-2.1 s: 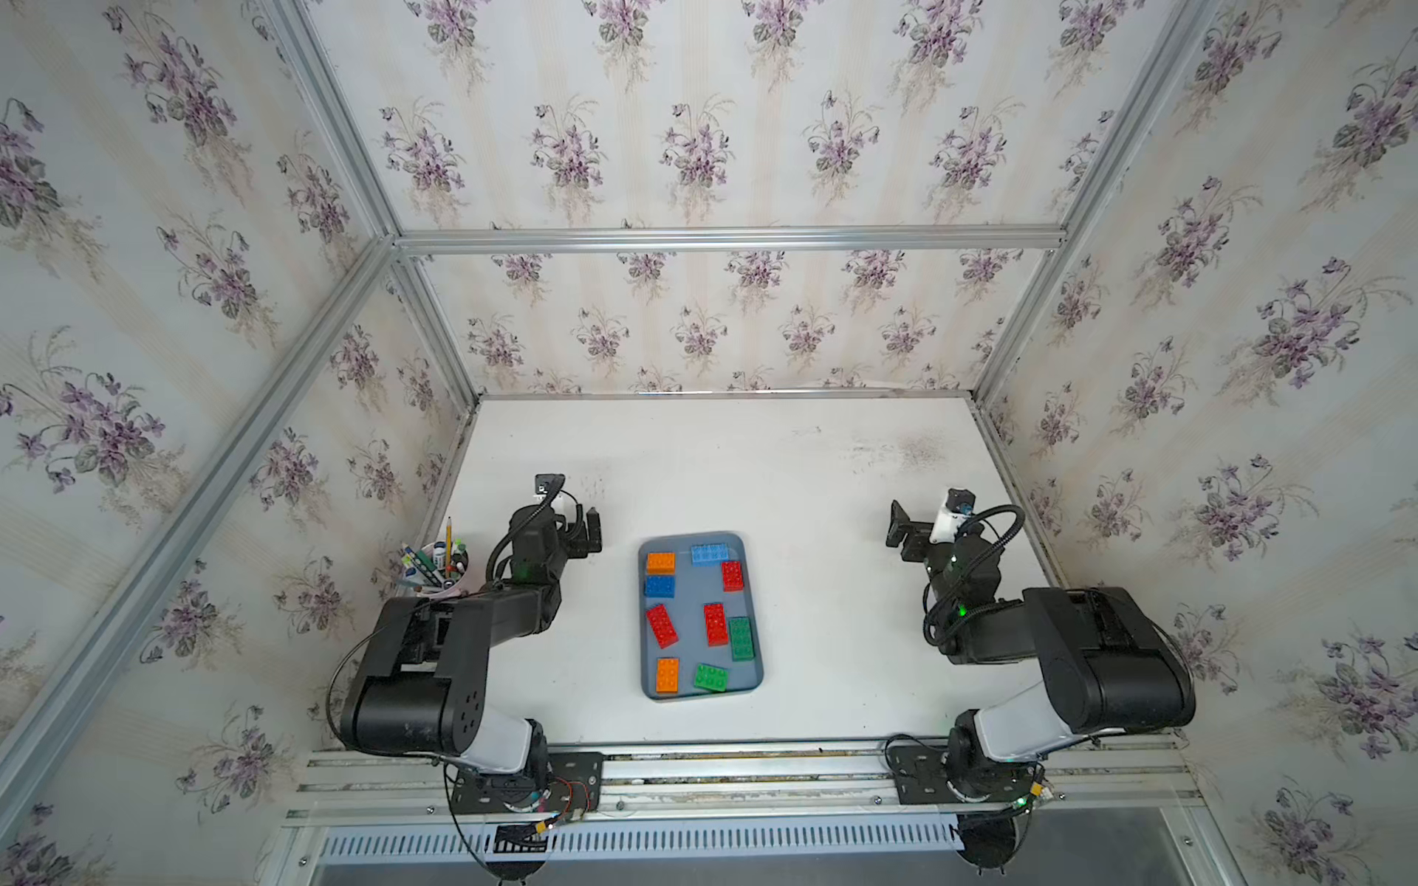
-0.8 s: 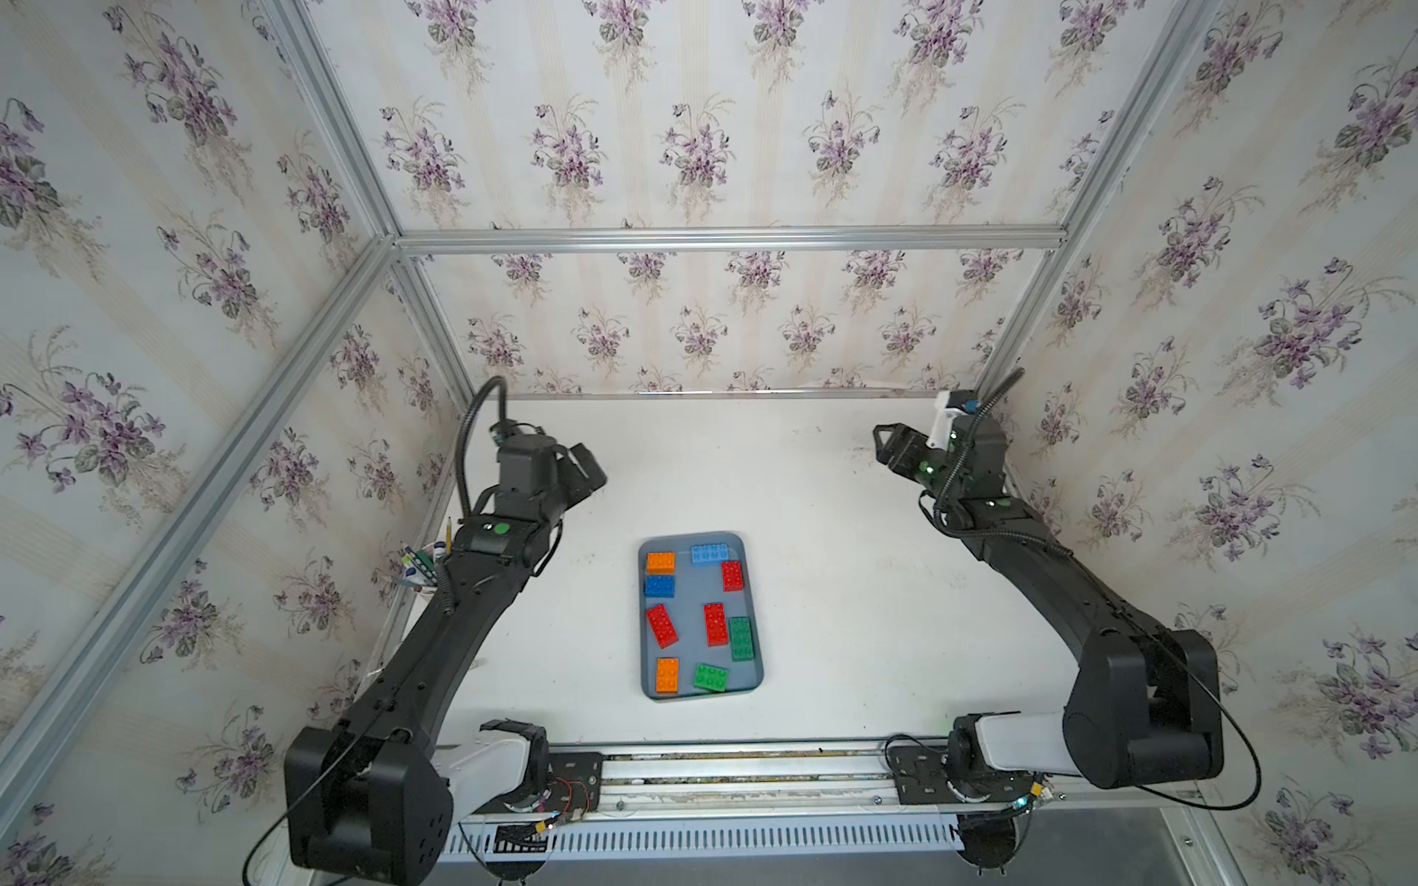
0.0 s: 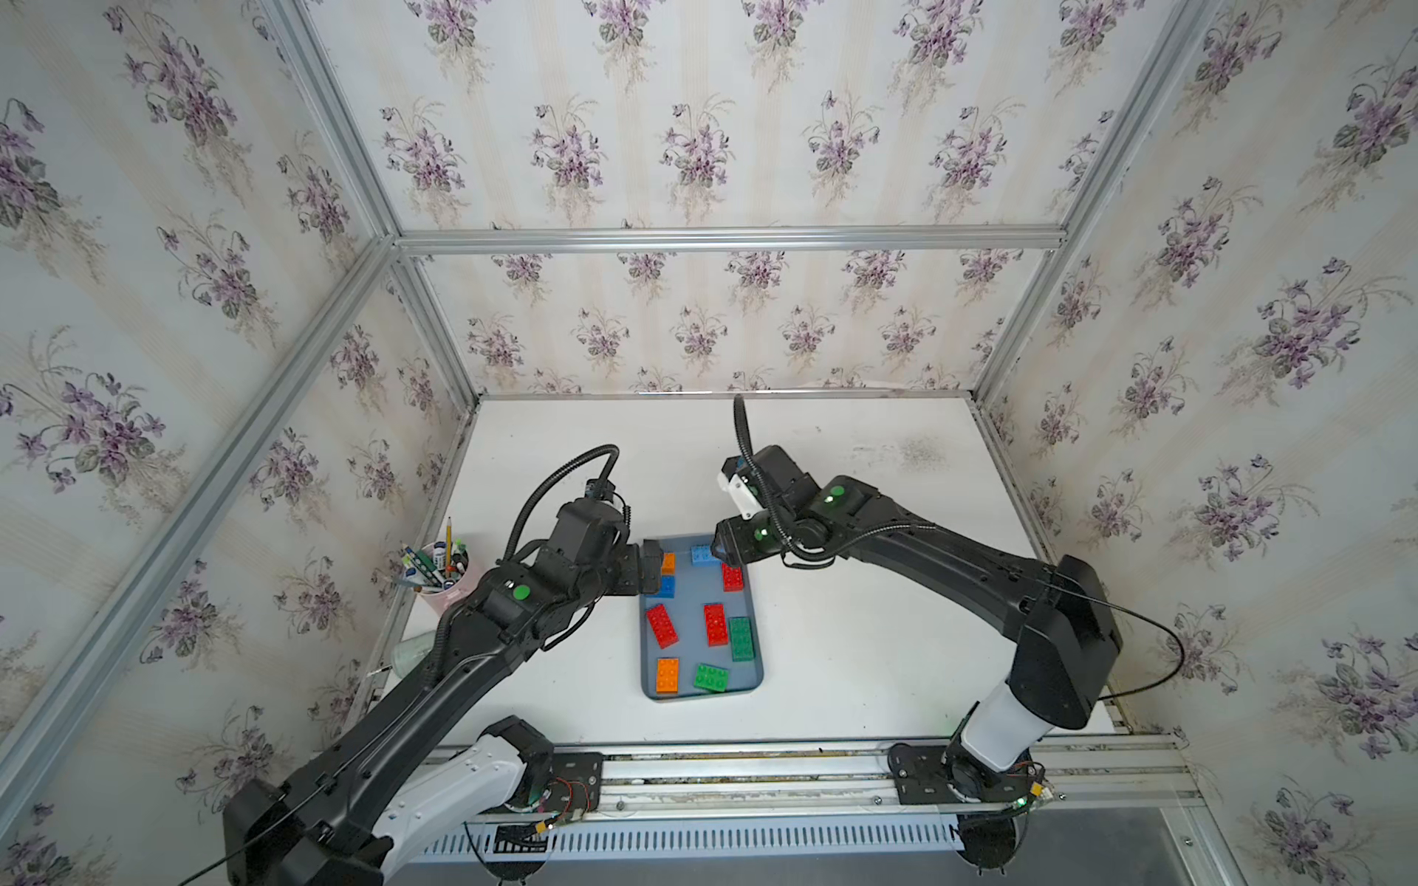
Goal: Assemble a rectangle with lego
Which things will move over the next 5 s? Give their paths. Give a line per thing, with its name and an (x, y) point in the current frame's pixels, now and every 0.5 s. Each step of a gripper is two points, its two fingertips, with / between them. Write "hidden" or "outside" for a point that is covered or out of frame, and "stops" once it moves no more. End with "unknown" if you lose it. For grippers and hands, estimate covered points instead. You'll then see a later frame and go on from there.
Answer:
red lego brick: (716, 625) (716, 625) (718, 612) (722, 596) (743, 576) (797, 548) (804, 532) (802, 529) (802, 529) hidden hidden
robot's left gripper: (601, 554)/(661, 554) (601, 589)/(657, 585) (610, 590)/(665, 584) (612, 587)/(666, 581) (660, 554)/(718, 575) (744, 564)/(784, 613) (741, 557)/(783, 607) (716, 545)/(765, 583) (646, 562)/(701, 570) (627, 571)/(685, 574) (613, 589)/(670, 596)
robot's right gripper: (714, 549)/(741, 541) (703, 619)/(727, 609) (699, 620)/(725, 608) (702, 615)/(717, 608) (734, 539)/(750, 536) (803, 528)/(818, 529) (794, 519)/(810, 520) (787, 519)/(815, 520) (746, 531)/(773, 526) (728, 575)/(753, 566) (718, 628)/(745, 618)

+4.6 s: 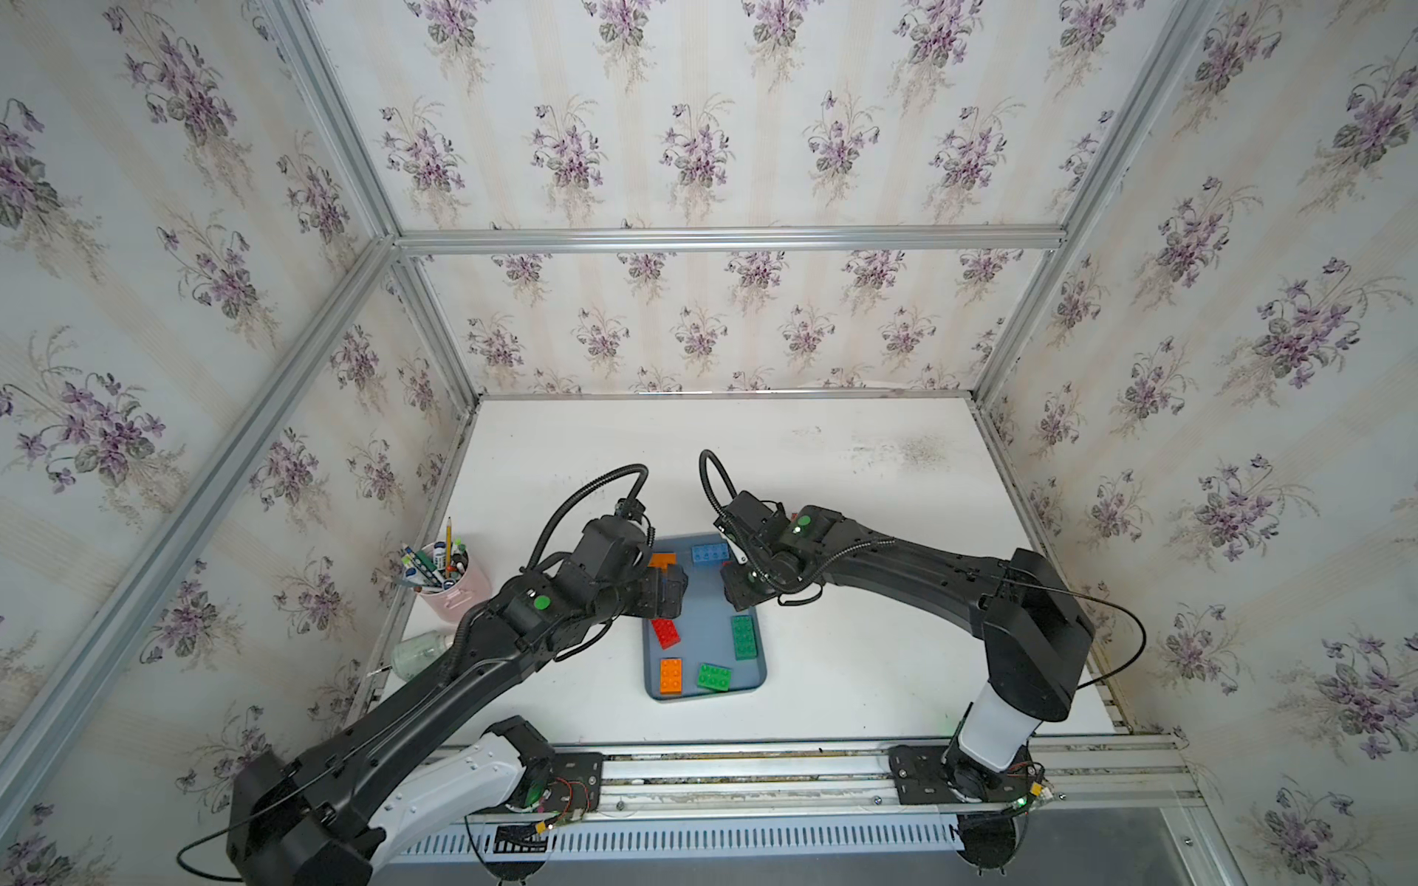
dark green lego brick: (744, 638) (744, 638) (736, 636) (720, 631) hidden (722, 631) hidden hidden (818, 537) stops
robot's left gripper: (628, 574)/(685, 580) (614, 597)/(671, 603) (621, 603)/(675, 610) (608, 591)/(664, 596) (604, 591)/(661, 595) (610, 592)/(666, 595) (617, 577)/(674, 583) (653, 547)/(709, 579) (730, 536)/(768, 598) (734, 525)/(773, 577) (737, 521)/(778, 572)
robot's right gripper: (727, 596)/(753, 587) (719, 633)/(748, 623) (715, 646)/(746, 637) (691, 631)/(721, 622) (714, 636)/(747, 628) (705, 633)/(729, 627) (712, 607)/(727, 604) (767, 552)/(781, 550) (813, 533)/(827, 534) stops

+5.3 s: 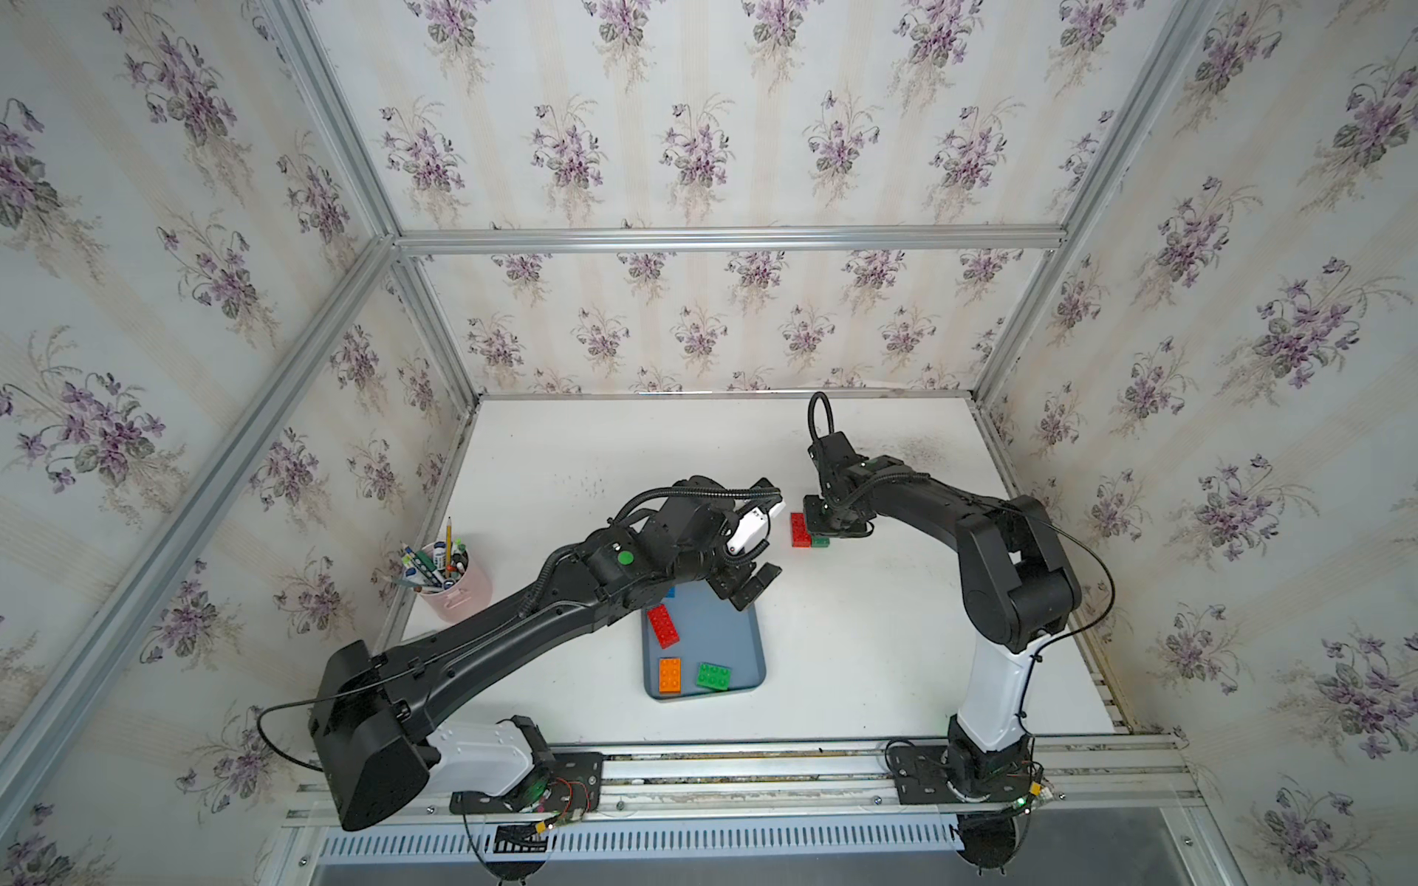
robot's left gripper: (737, 521)/(777, 571) (726, 518)/(772, 562) (673, 581)/(722, 592) (643, 581)/(685, 579) (647, 577)/(687, 574) (636, 589)/(675, 586) (645, 590)/(674, 587) (652, 582)/(680, 580) (728, 529)/(754, 540) (780, 567)/(798, 589) (791, 577)/(804, 602)
robot's right gripper: (812, 530)/(827, 530) (808, 520)/(839, 521) (829, 492)/(862, 496) (826, 498)/(858, 500) (826, 498)/(857, 501) (826, 498)/(858, 501) (826, 498)/(857, 501) (828, 496)/(860, 499) (881, 498)/(912, 511) (909, 509)/(938, 525) (913, 510)/(942, 526)

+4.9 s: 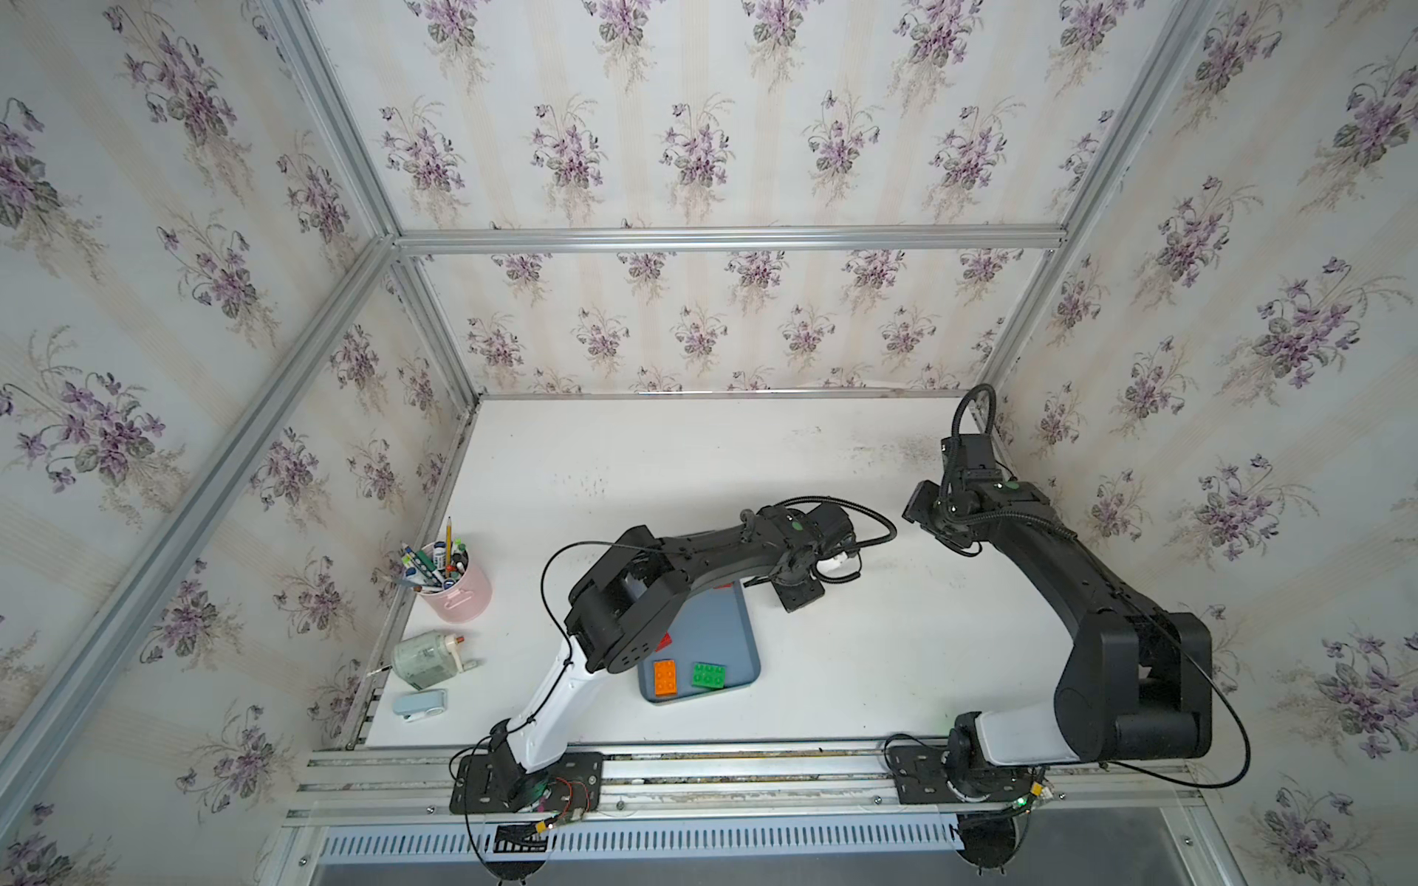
robot's left gripper: (789, 578)/(802, 602) (788, 570)/(806, 608) (709, 497)/(760, 526) (638, 559)/(688, 554) (637, 569)/(673, 562) (632, 566)/(668, 560) (638, 566)/(664, 562) (639, 554)/(666, 550) (756, 560)/(780, 580) (809, 612)/(825, 637) (806, 606)/(824, 635)
robot's right gripper: (910, 510)/(939, 527) (915, 509)/(944, 526) (874, 504)/(905, 515) (849, 506)/(879, 515) (848, 511)/(877, 518) (849, 515)/(878, 522) (851, 515)/(880, 522) (855, 510)/(885, 518) (930, 518)/(957, 537) (944, 518)/(969, 540) (944, 516)/(968, 539)

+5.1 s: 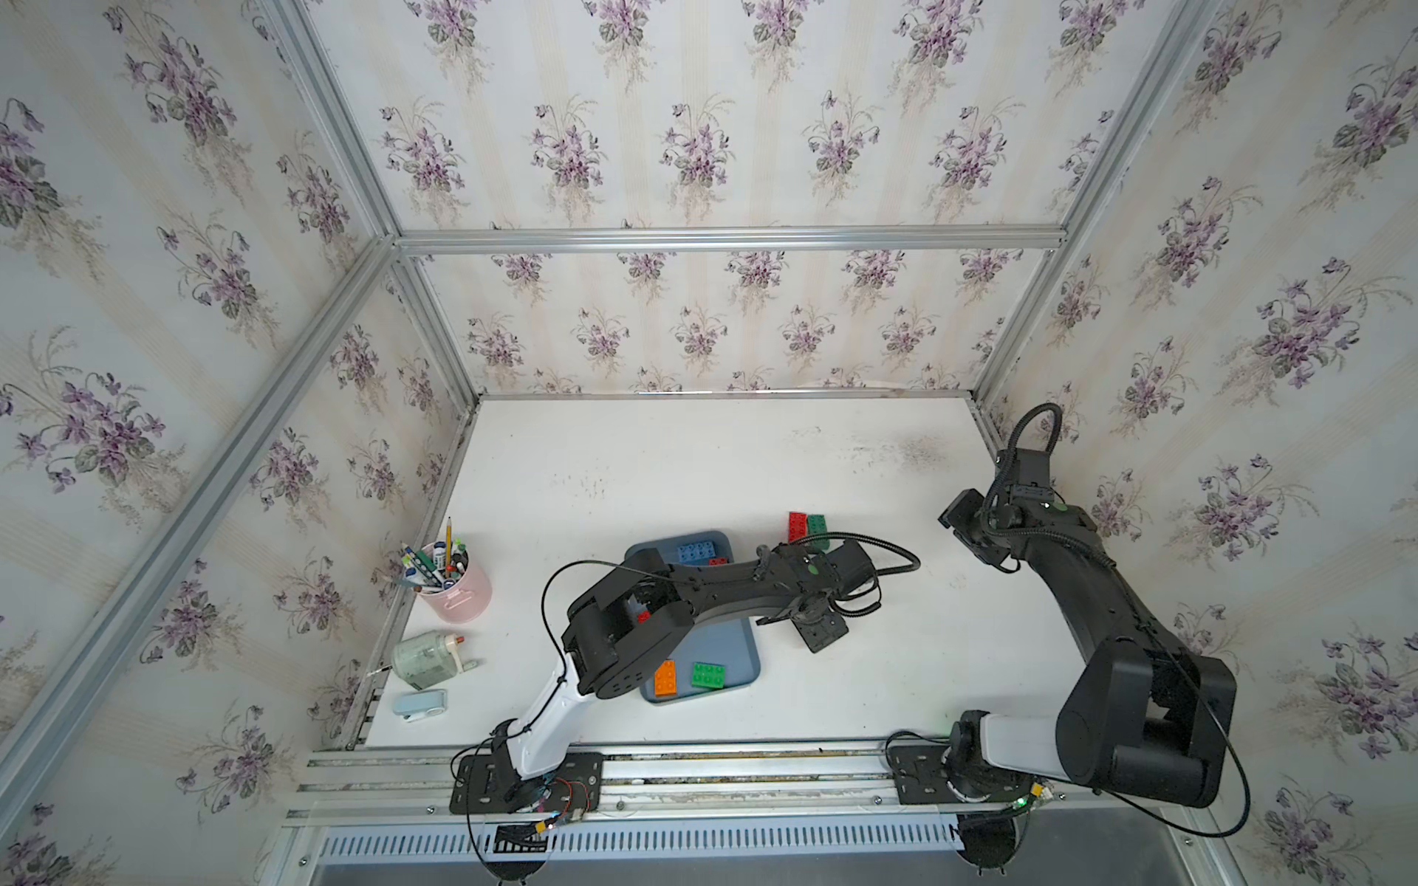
blue-grey tray: (691, 616) (691, 616) (691, 616) (691, 616) (686, 616) (664, 592) (640, 563) stops
dark blue lego brick: hidden hidden (791, 578) hidden hidden (791, 578) (791, 578) (791, 578) hidden hidden (756, 547)
light blue lego brick: (698, 552) (698, 552) (698, 552) (698, 552) (690, 552) (670, 532) (651, 507) hidden hidden hidden hidden
short red lego brick: (720, 574) (720, 574) (720, 574) (720, 574) (713, 571) (692, 550) (671, 525) hidden hidden hidden hidden
red lego brick: (654, 629) (654, 629) (654, 629) (654, 629) (649, 629) (628, 604) (607, 574) hidden hidden hidden hidden
orange lego brick: (665, 678) (665, 678) (665, 678) (665, 678) (662, 678) (639, 651) (612, 618) stops
bright green lego brick: (709, 676) (709, 676) (709, 676) (709, 676) (705, 672) (680, 647) (651, 616) stops
robot's left gripper: (802, 599)/(825, 636) (780, 548)/(822, 598) (624, 507)/(683, 514) (602, 524)/(659, 523) (569, 525)/(631, 521) (553, 530)/(617, 525) (559, 533)/(622, 529) (661, 537)/(716, 568) (679, 546)/(730, 581) (673, 543)/(725, 578) (665, 542)/(718, 576)
robot's right gripper: (944, 516)/(968, 539) (893, 510)/(921, 526) (780, 539)/(801, 538) (741, 601)/(759, 596) (734, 601)/(736, 600) (698, 566)/(699, 566) (693, 546)/(719, 547) (781, 576)/(807, 573) (780, 584)/(801, 580) (752, 556)/(769, 555) (757, 548)/(791, 547)

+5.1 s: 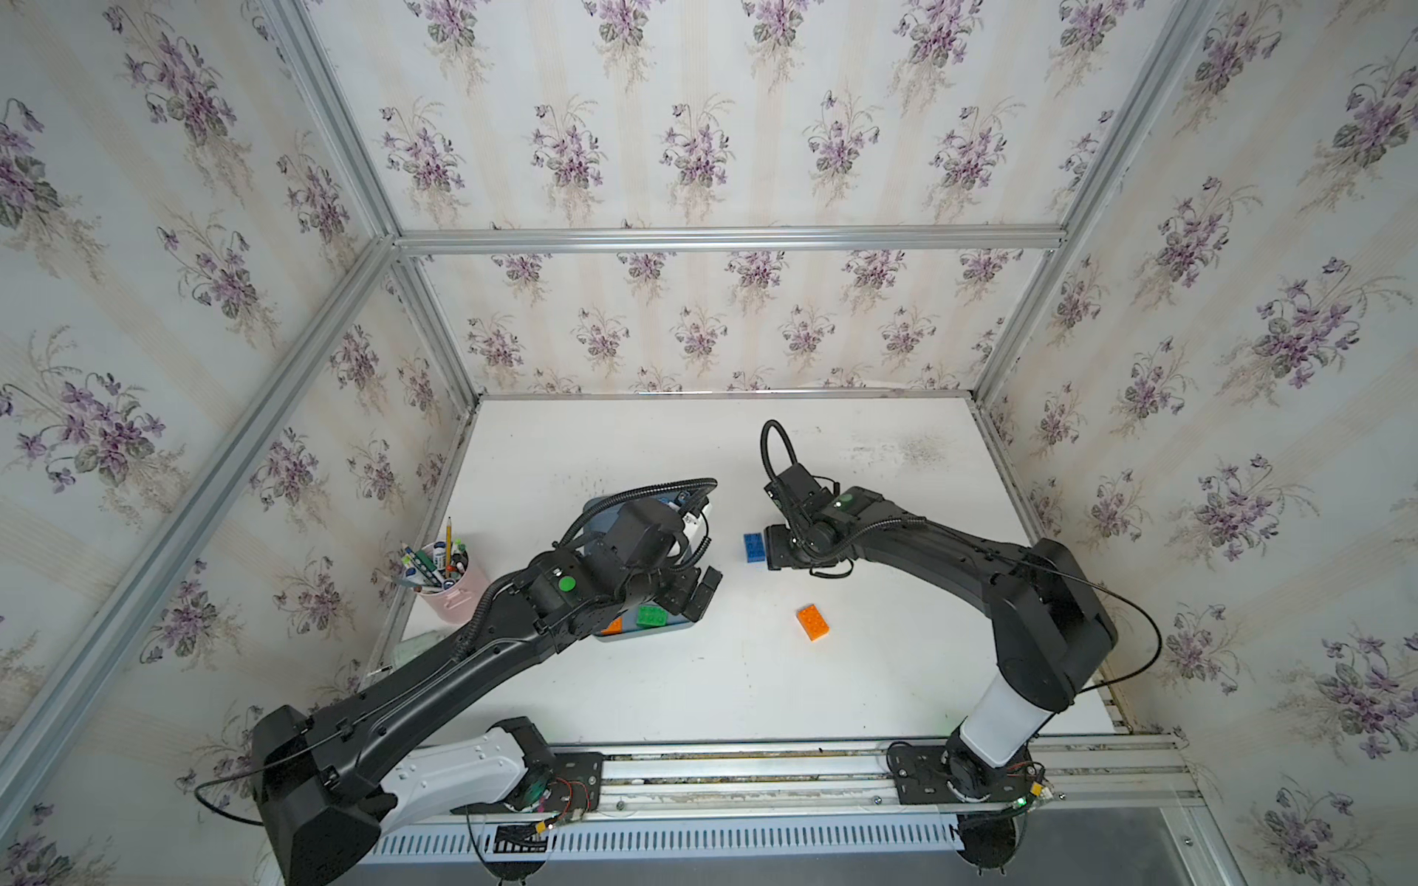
orange lego brick: (813, 622) (813, 622) (797, 610) (768, 587) (760, 578) stops
robot's left gripper: (667, 544)/(719, 579) (710, 572)/(753, 621) (708, 568)/(752, 617) (700, 562)/(746, 610) (698, 562)/(744, 610) (699, 563)/(745, 610) (700, 563)/(746, 610) (701, 563)/(747, 610) (700, 562)/(745, 609) (701, 550)/(745, 604) (692, 558)/(735, 612)
robot's right gripper: (770, 557)/(804, 555) (799, 606)/(833, 600) (798, 629)/(818, 625) (757, 588)/(773, 586) (750, 582)/(766, 580) (750, 580)/(767, 578) (751, 575)/(768, 574) (752, 573)/(770, 571) (752, 564)/(779, 562) (796, 517)/(818, 516) (791, 531)/(815, 530)

